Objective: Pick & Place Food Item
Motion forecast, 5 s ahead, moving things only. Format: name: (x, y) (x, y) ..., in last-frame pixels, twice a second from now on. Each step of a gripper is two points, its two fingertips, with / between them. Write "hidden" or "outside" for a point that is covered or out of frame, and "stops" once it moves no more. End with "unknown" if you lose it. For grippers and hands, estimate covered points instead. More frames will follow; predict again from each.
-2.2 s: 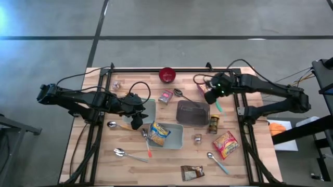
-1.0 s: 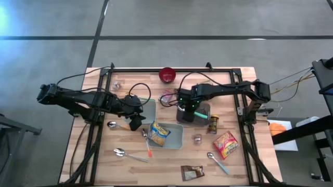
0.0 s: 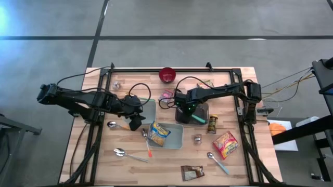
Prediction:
robot's left gripper: (143, 112)/(145, 118) (143, 112)/(145, 118) (143, 112)/(145, 118) (143, 112)/(145, 118) (143, 112)/(145, 118) (146, 111)/(147, 118) (147, 111)/(148, 119) (147, 112)/(148, 119) (147, 112)/(148, 119) (146, 112)/(148, 119) (153, 111)/(154, 119)
robot's right gripper: (186, 114)/(187, 114) (187, 115)/(187, 114) (186, 116)/(188, 112) (186, 115)/(190, 110) (194, 111)/(200, 107) (212, 119)/(220, 117) (210, 126)/(218, 125) (210, 126)/(217, 125) (208, 126)/(213, 126) stops

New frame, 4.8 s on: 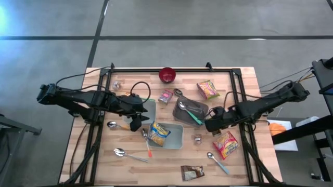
spice jar with yellow lid: (215, 126) (205, 123) (189, 123) (173, 123) (166, 122) (166, 121) (166, 121) (157, 112) (143, 105) (136, 106) (133, 109)
robot's left gripper: (148, 111)/(149, 118) (158, 112)/(159, 119) (167, 114)/(165, 124) (171, 116)/(167, 126) (171, 119)/(167, 129) (171, 121)/(168, 127) (170, 121)/(168, 127) (158, 108)/(160, 115) (143, 99)/(146, 105) (139, 106)/(142, 112) (135, 107)/(137, 113)
robot's right gripper: (210, 129)/(214, 128) (202, 124)/(205, 123) (186, 131)/(188, 126) (173, 132)/(174, 127) (169, 129)/(170, 124) (168, 129)/(169, 124) (168, 131)/(169, 121) (175, 132)/(176, 121) (184, 124)/(187, 113) (191, 118)/(195, 106) (193, 116)/(196, 105)

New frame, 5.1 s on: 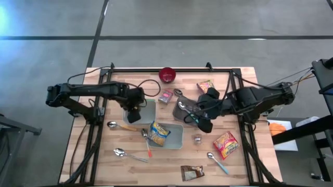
robot's left gripper: (134, 108)/(136, 114) (133, 111)/(136, 117) (134, 112)/(137, 118) (133, 112)/(136, 118) (130, 111)/(136, 120) (133, 105)/(140, 115) (137, 102)/(144, 111) stops
robot's right gripper: (193, 117)/(197, 105) (195, 115)/(198, 105) (195, 121)/(196, 111) (195, 121)/(196, 111) (195, 122)/(196, 112) (192, 115)/(195, 107) (200, 125)/(202, 115) (216, 141)/(215, 130) (216, 145)/(215, 134) (215, 147)/(214, 137) (214, 144)/(214, 142)

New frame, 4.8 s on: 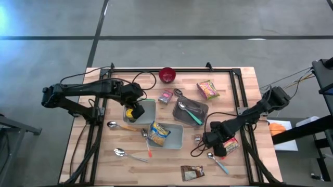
pink ramen packet: (226, 145) (226, 144) (219, 144) (211, 144) (194, 141) (174, 135) (166, 135) stops
robot's right gripper: (215, 146)/(214, 139) (214, 144)/(214, 143) (208, 143)/(208, 143) (201, 142)/(201, 142) (188, 135)/(188, 135) (171, 129)/(171, 129) (163, 130)/(163, 130) (162, 130)/(162, 130) (160, 131)/(160, 131) (164, 130)/(164, 130) (163, 127)/(163, 126)

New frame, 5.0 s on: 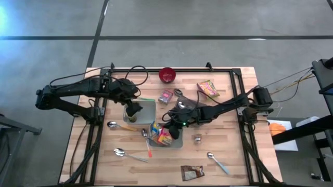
robot's left gripper: (137, 98)/(142, 108) (137, 98)/(142, 108) (137, 98)/(142, 108) (136, 98)/(142, 108) (135, 99)/(141, 108) (126, 91)/(135, 98) (116, 79)/(127, 82) (114, 78)/(125, 82) (111, 78)/(122, 83) (112, 80)/(123, 83) (114, 83)/(125, 85)
robot's right gripper: (163, 127)/(163, 126) (161, 127)/(161, 126) (159, 127)/(161, 123) (157, 126)/(159, 119) (166, 113)/(171, 106) (179, 110)/(184, 104) (194, 111)/(199, 104) (204, 117)/(209, 110) (209, 127)/(213, 121) stops

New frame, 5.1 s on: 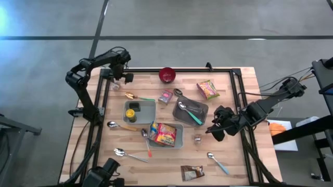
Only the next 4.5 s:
small glass shaker: (117, 86) (118, 87) (119, 88) (119, 88) (126, 87) (139, 84) (151, 82) (160, 84) (164, 86) (164, 85)
robot's left gripper: (114, 83)/(125, 85) (116, 86)/(123, 87) (115, 88)/(121, 91) (116, 88)/(120, 90) (117, 86)/(122, 88) (133, 75)/(136, 75) (151, 82)/(152, 83) (161, 86)/(161, 88) (163, 89)/(163, 91) (164, 88)/(163, 90)
robot's right gripper: (208, 129)/(212, 123) (208, 130)/(212, 123) (207, 130)/(211, 123) (206, 131)/(209, 124) (201, 126)/(204, 119) (194, 111)/(197, 104) (186, 97)/(188, 95) (176, 96)/(177, 93) (164, 95)/(166, 92) (162, 92)/(164, 88)

